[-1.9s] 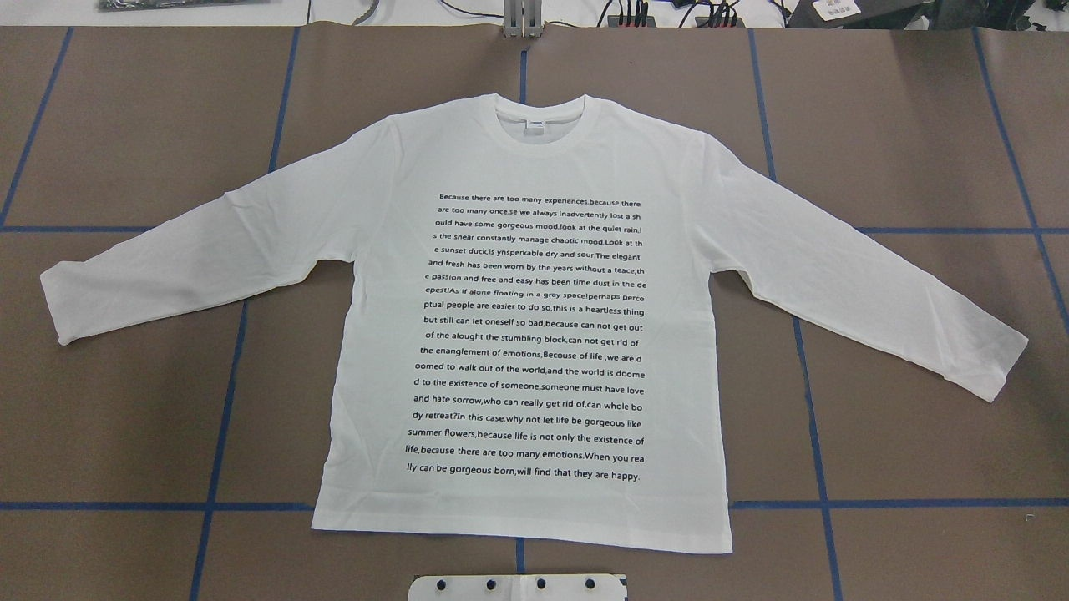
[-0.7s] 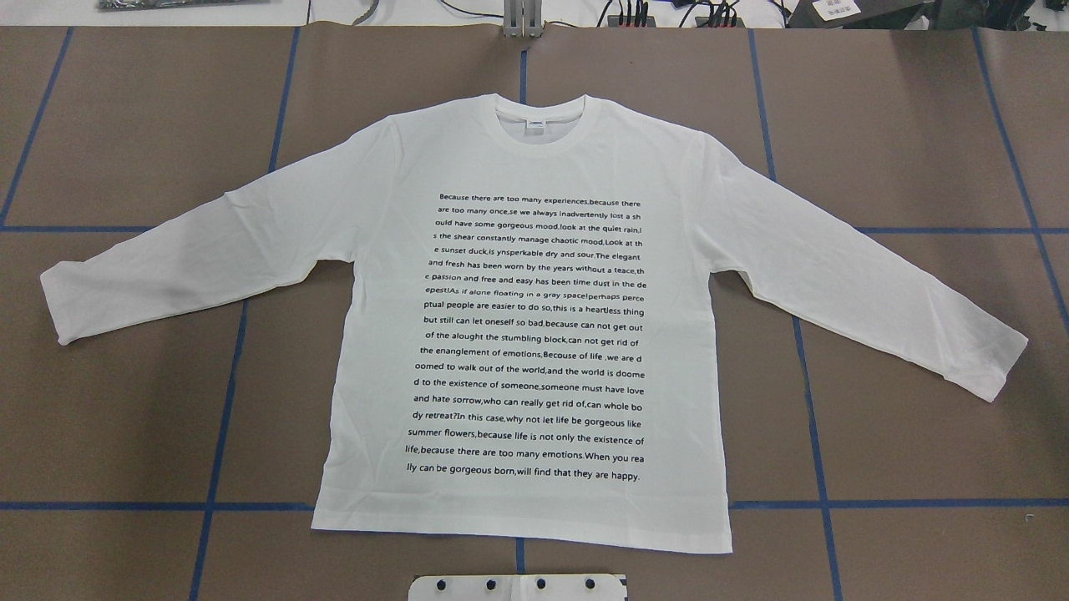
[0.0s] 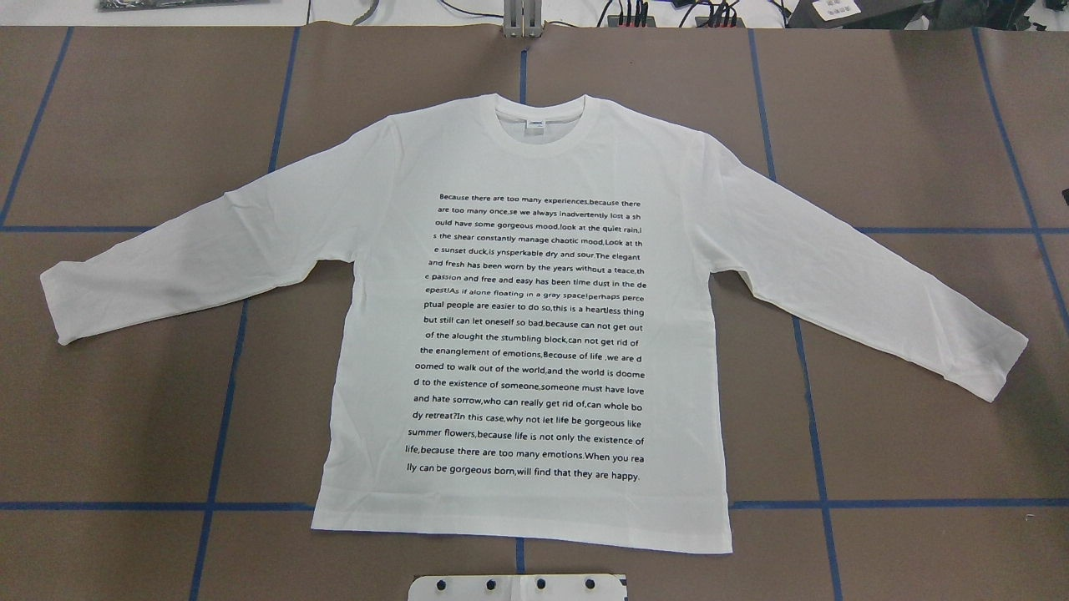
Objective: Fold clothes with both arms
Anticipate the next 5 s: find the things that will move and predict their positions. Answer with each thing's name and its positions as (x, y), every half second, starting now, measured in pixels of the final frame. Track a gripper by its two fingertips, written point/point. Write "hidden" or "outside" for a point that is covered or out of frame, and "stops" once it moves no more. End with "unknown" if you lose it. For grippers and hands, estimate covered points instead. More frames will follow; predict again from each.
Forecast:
white long-sleeve shirt: (528, 312) (528, 312) (528, 312) (528, 312) (528, 312) (528, 312) (528, 312) (525, 310) (510, 307) (491, 311) (473, 314)
robot's right gripper: outside (1002, 262)/(1059, 265) (995, 303)/(1047, 312) (1003, 322)/(1049, 331) (997, 332)/(1040, 340) (1005, 343)/(1030, 348) (1017, 344)/(1018, 344) (951, 280)/(952, 280) (785, 190)/(785, 191) (518, 152)/(519, 153) (345, 206)/(346, 207)

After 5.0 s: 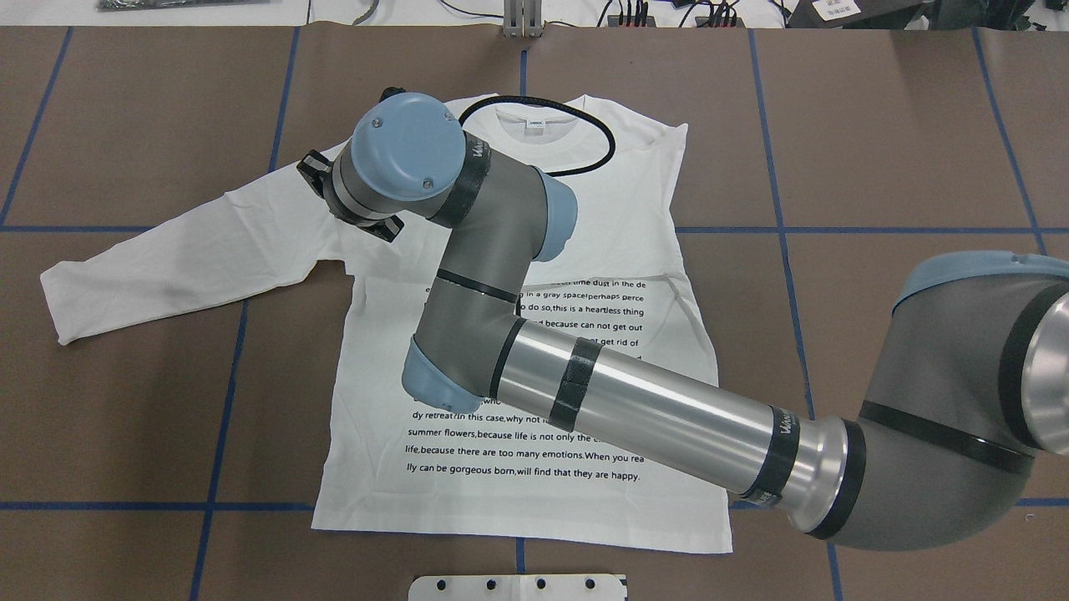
robot's left gripper: outside outside outside outside outside/(23, 267) (5, 285)/(46, 290) (25, 279)/(62, 283) (28, 279)/(62, 283) (39, 279)/(73, 284) (55, 282)/(72, 285) (80, 267)/(81, 267)
robot's right gripper: (343, 207)/(343, 208) (334, 216)/(335, 216) (324, 199)/(349, 218) (389, 161)/(441, 207) (547, 154)/(592, 201) (637, 169)/(684, 210) (649, 174)/(695, 213) stops

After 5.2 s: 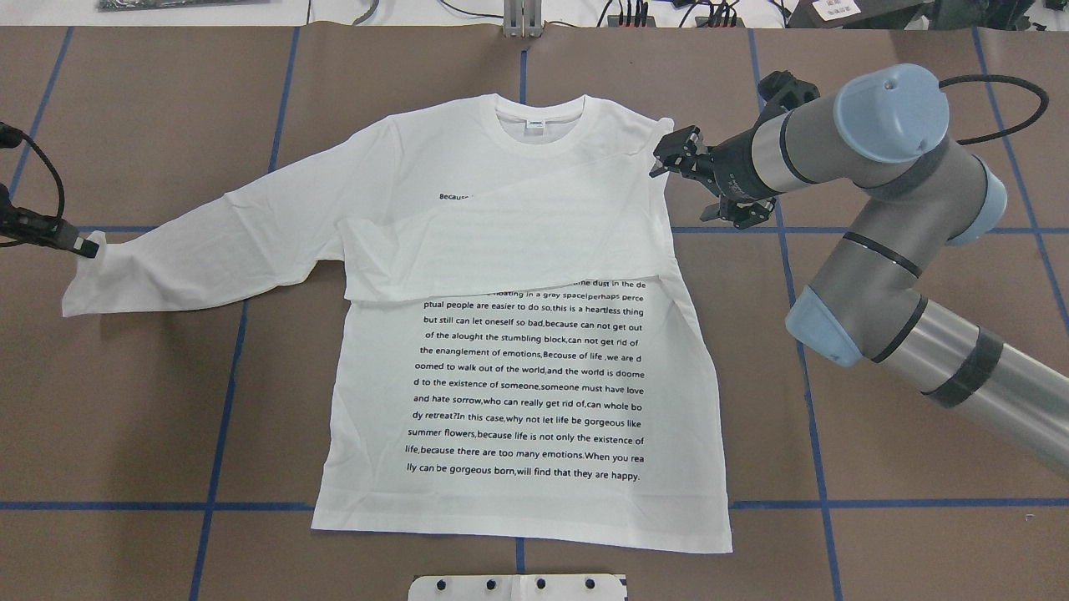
white long-sleeve shirt: (476, 314) (493, 315) (518, 324) (522, 331) stops
robot's left gripper: (96, 251)/(97, 252) (215, 181)/(216, 181) (440, 72)/(442, 71) (598, 121)/(600, 120) (636, 170)/(638, 168) (655, 208)/(695, 183) (581, 233)/(623, 205) (470, 203)/(510, 181) (436, 194)/(476, 174) (425, 198)/(474, 173) (424, 198)/(474, 173)
robot's right gripper: (655, 173)/(702, 213) (682, 171)/(728, 211) (725, 182)/(773, 217) (779, 196)/(830, 225) (791, 200)/(841, 228) (789, 200)/(839, 229) (728, 242)/(776, 275) (656, 344)/(704, 381) (651, 447)/(701, 486) (685, 513)/(736, 554) (697, 531)/(742, 568)

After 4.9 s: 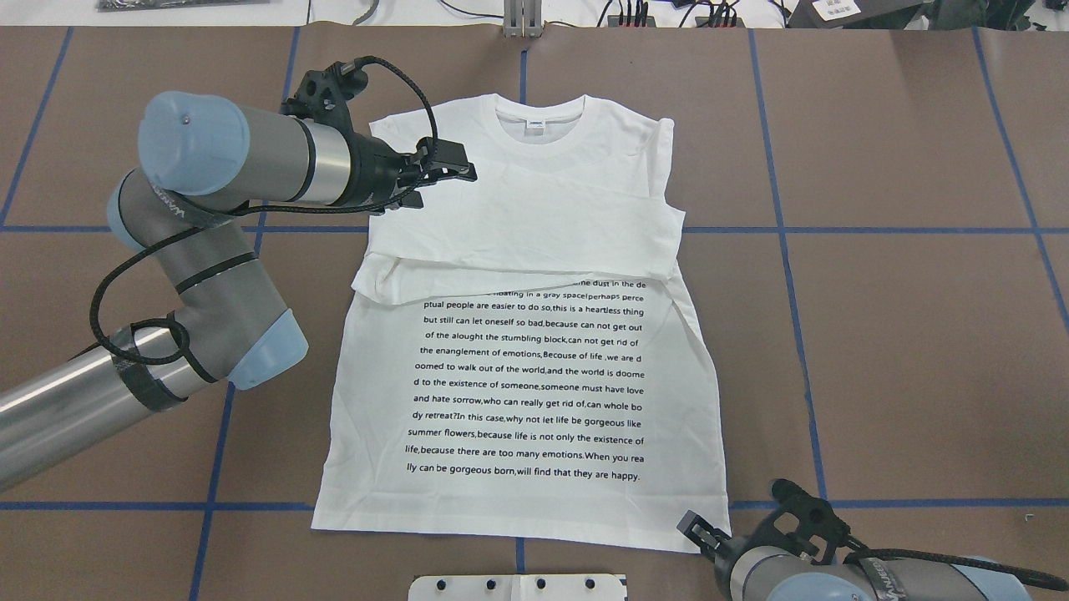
white long-sleeve shirt: (524, 336) (524, 336) (524, 336) (524, 336) (524, 336) (524, 336) (524, 336) (524, 336) (524, 336) (522, 347) (518, 360)
robot's left gripper: (425, 198)/(474, 173) (424, 198)/(474, 173) (410, 210)/(458, 186) (379, 310)/(428, 291) (327, 450)/(382, 431) (311, 501)/(370, 477) (310, 519)/(362, 497) (307, 528)/(357, 506) (321, 526)/(345, 514) (330, 545)/(332, 544) (336, 577)/(338, 576)
robot's right gripper: (695, 529)/(742, 567) (703, 536)/(733, 561) (715, 550)/(716, 551) stops

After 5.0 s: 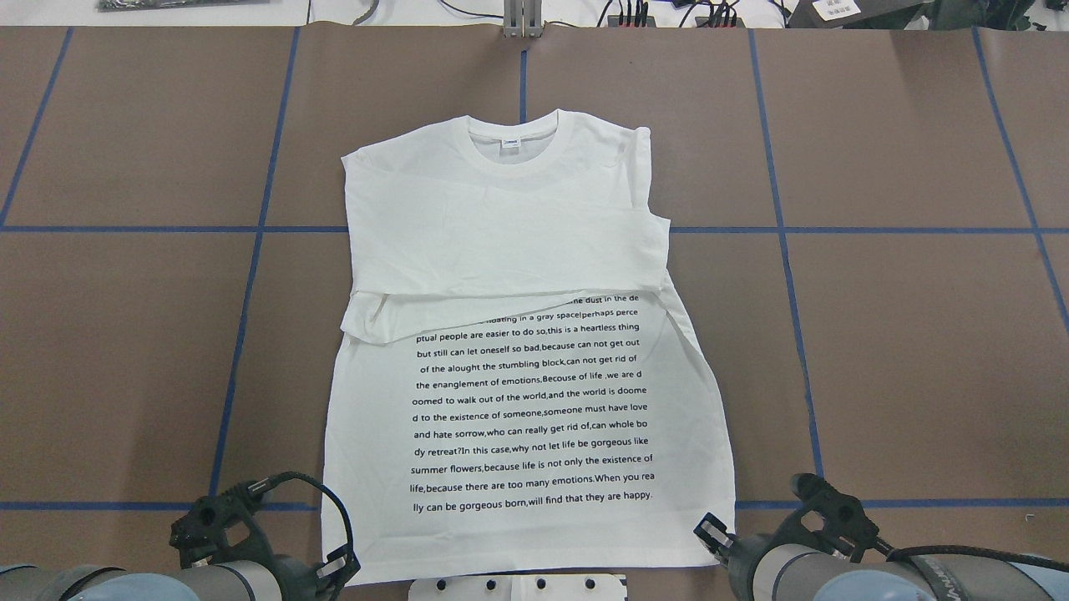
white long-sleeve shirt: (518, 361) (519, 315) (519, 269) (510, 241) (500, 224) stops
robot's left gripper: (337, 577)/(339, 576) (361, 468)/(363, 467) (345, 270)/(347, 269) (324, 182)/(325, 181) (328, 152)/(330, 151) (337, 148)/(338, 148) (337, 150)/(338, 149) (337, 153)/(340, 152) (331, 157)/(346, 149) (318, 164)/(333, 156) (316, 164)/(331, 156)
robot's right gripper: (716, 546)/(718, 547) (702, 454)/(703, 455) (703, 298)/(704, 299) (702, 177)/(703, 178) (678, 125)/(679, 126) (663, 120)/(664, 121) (657, 128)/(658, 129) (652, 140)/(654, 141) (628, 133)/(656, 152) (633, 226)/(681, 262) (646, 267)/(685, 311)

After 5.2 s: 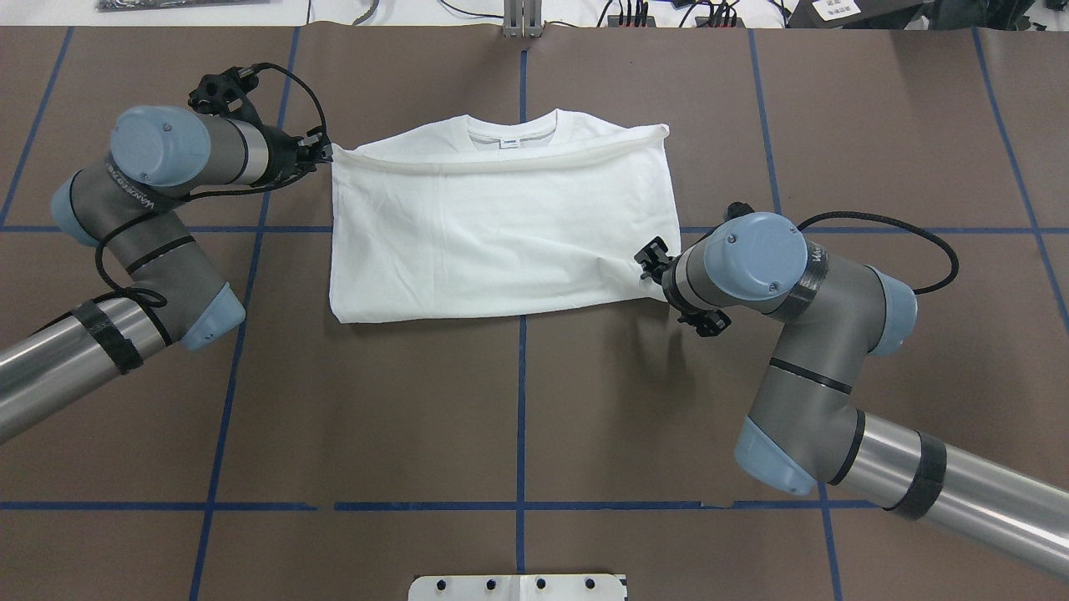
white long-sleeve shirt: (503, 220) (503, 220) (509, 225) (558, 294) (608, 363) (623, 385) (623, 387) (622, 389) (615, 386) (565, 340) (534, 309)
robot's left gripper: (316, 164)/(331, 156) (317, 161)/(332, 153) (317, 159)/(332, 151) (330, 154)/(345, 145) (377, 226)/(393, 214) (405, 320)/(427, 305) (397, 364)/(426, 345) (402, 392)/(434, 373) (411, 361)/(415, 359) (397, 234)/(399, 233) (422, 151)/(424, 150)
robot's right gripper: (647, 274)/(684, 316) (661, 305)/(664, 308) (674, 314)/(674, 316) (693, 438)/(694, 439) outside (688, 518)/(744, 568) (670, 336)/(717, 390) (677, 297)/(722, 348) stops

